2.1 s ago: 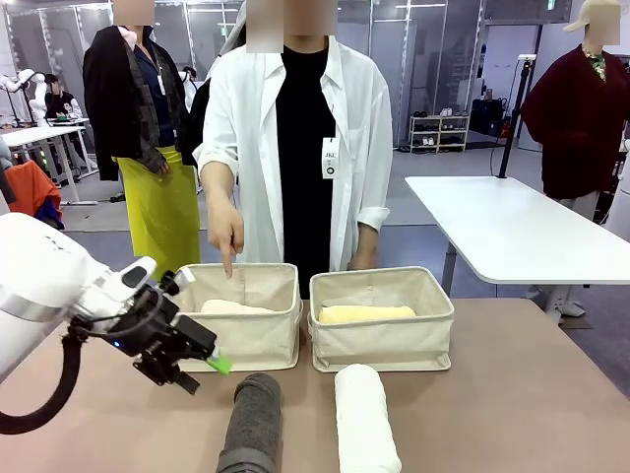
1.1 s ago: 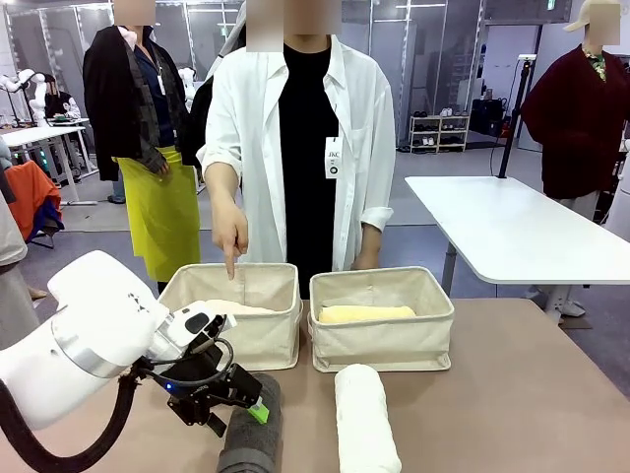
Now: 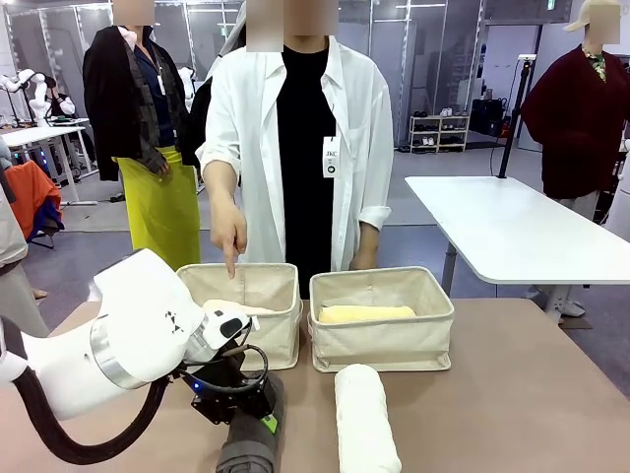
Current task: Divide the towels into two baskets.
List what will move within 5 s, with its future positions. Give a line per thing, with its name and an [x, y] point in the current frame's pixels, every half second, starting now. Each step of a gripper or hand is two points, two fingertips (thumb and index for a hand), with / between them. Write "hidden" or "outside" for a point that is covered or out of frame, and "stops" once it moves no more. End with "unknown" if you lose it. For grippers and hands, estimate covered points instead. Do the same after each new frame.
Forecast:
dark gray rolled towel: [253, 429] [219, 397] [163, 360] [133, 346] [149, 323] [179, 297] [208, 271] [223, 292] hidden hidden hidden
hand on the left: [242, 252]/[232, 278] [242, 254]/[232, 281] [241, 256]/[231, 282] [239, 256]/[229, 283] [238, 254]/[227, 279] [237, 249]/[226, 274] [236, 245]/[226, 268] [227, 259]/[218, 274] [219, 267]/[210, 278] [213, 268]/[205, 279] [210, 269]/[202, 280]
hand on the right: [351, 270]/[357, 284] [351, 270]/[356, 284] [349, 270]/[355, 284] [349, 270]/[355, 284] [348, 270]/[354, 284] [347, 269]/[353, 283] [346, 269]/[352, 283] [341, 270]/[347, 284] [335, 270]/[341, 285] [329, 270]/[336, 285] [323, 270]/[331, 285]
robot's left gripper: [274, 428]/[255, 431] [259, 397]/[240, 400] [184, 362]/[172, 360] [135, 353]/[140, 339] [136, 353]/[141, 338] [166, 299]/[175, 285] [207, 275]/[215, 264] [213, 285]/[227, 266] [218, 282]/[231, 262] stops

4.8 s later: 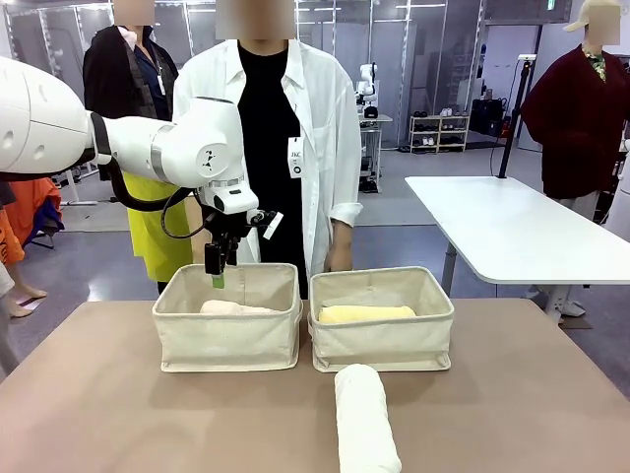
hand on the left: [210, 269]/[202, 280] [211, 268]/[203, 280] [216, 266]/[207, 280] [214, 267]/[205, 281] [229, 267]/[221, 281] [256, 267]/[249, 281] [270, 268]/[263, 282] [269, 268]/[261, 282] [265, 266]/[258, 280] [251, 266]/[244, 281] [240, 267]/[233, 281]
hand on the right: [326, 270]/[333, 285] [320, 271]/[328, 286] [322, 271]/[329, 286] [320, 271]/[328, 286] [329, 272]/[336, 286] [325, 267]/[331, 279] [359, 242]/[379, 268] [365, 247]/[384, 278] [362, 247]/[380, 278] [351, 246]/[370, 279] [346, 246]/[366, 276]
robot's left gripper: [219, 284]/[233, 263] [220, 283]/[233, 262] [184, 260]/[199, 249] [82, 271]/[115, 275] outside/[24, 316] outside outside stops
robot's right gripper: outside outside outside outside outside outside outside outside [599, 341]/[616, 311] [496, 335]/[485, 307] [428, 368]/[396, 347]

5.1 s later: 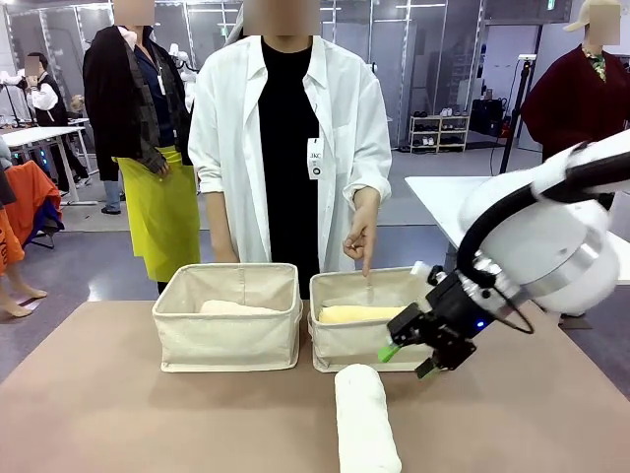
white rolled towel: [365, 426] [365, 426] [366, 426] [363, 427] [369, 419] [401, 378] [434, 338] [449, 333] [443, 332] [411, 291] [392, 293]
hand on the right: [345, 245]/[365, 276] [344, 248]/[363, 280] [344, 250]/[364, 283] [344, 251]/[365, 283] [346, 251]/[366, 282] [348, 249]/[367, 280] [349, 247]/[368, 278] [345, 246]/[366, 278] [346, 247]/[366, 279] [345, 249]/[365, 278] [344, 259]/[358, 281]
robot's right gripper: [419, 376]/[385, 357] [393, 397]/[355, 380] [381, 414]/[340, 402] [365, 424]/[339, 420] [360, 421]/[341, 419] [377, 382]/[360, 386] [408, 336]/[405, 349] [422, 328]/[425, 343] [415, 327]/[418, 342] [388, 286]/[392, 300] [364, 274]/[367, 290]

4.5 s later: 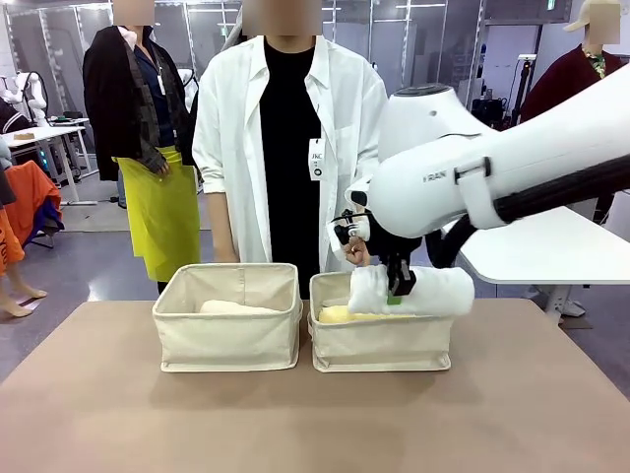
white rolled towel: [411, 291] [392, 293] [373, 295] [367, 291] [362, 300] stops
hand on the right: [345, 249]/[365, 278] [344, 259]/[358, 281] [342, 268]/[350, 283] [340, 272]/[346, 286] [340, 272]/[346, 286] [340, 272]/[346, 286] [342, 272]/[349, 286] [345, 273]/[351, 287] stops
robot's right gripper: [388, 286]/[392, 300] [364, 274]/[367, 290] [358, 278]/[361, 299] [360, 266]/[365, 294] [360, 269]/[365, 296] [360, 268]/[365, 295] [381, 253]/[381, 277] [432, 287]/[427, 289] [490, 316]/[491, 297] [589, 341]/[607, 312] [597, 350]/[615, 318]

